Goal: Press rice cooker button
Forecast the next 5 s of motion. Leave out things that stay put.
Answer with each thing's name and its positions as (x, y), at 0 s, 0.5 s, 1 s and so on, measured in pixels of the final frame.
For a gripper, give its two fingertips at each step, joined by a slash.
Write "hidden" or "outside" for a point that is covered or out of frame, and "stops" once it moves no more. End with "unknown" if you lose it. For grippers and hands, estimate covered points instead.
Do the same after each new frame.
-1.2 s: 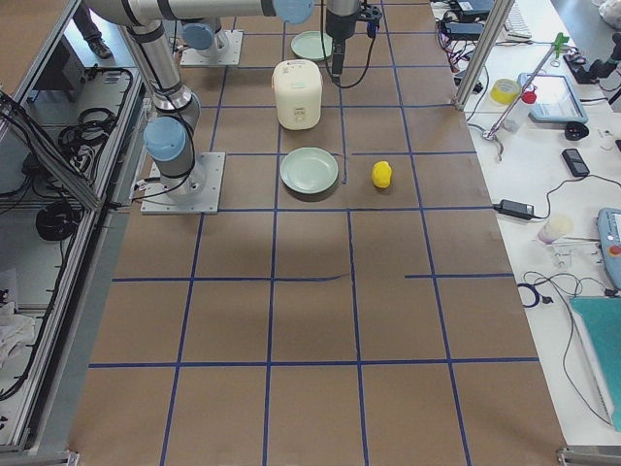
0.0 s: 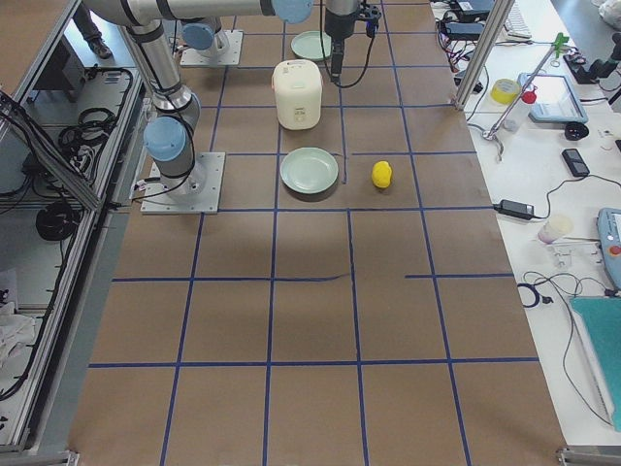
black robot gripper: (335, 81)/(337, 81) (335, 79)/(337, 79) (334, 77)/(336, 77) (326, 65)/(327, 65) (314, 65)/(316, 65) (301, 70)/(304, 70) (297, 75)/(300, 75) (296, 79)/(299, 79) (297, 81)/(300, 81) (298, 83)/(301, 83) (303, 78)/(305, 78)

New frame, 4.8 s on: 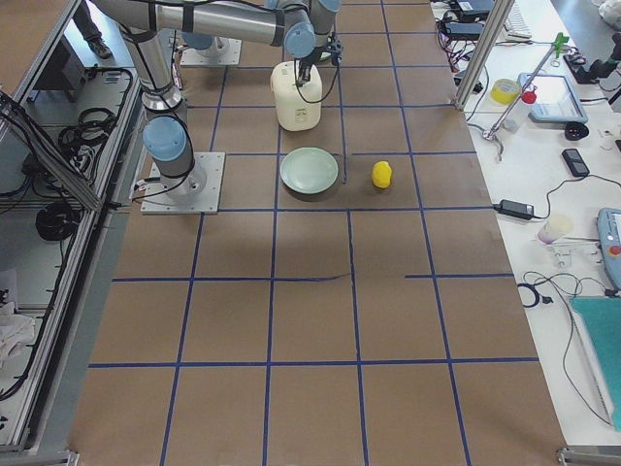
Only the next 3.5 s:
cream rice cooker with hinged lid: (297, 95) (296, 87) (296, 79) stops
black robot gripper: (299, 84)/(302, 84) (308, 68)/(310, 68) (317, 54)/(319, 54) (328, 57)/(331, 57) (338, 60)/(341, 60) (340, 67)/(343, 67) (343, 73)/(345, 73) (344, 79)/(346, 79)

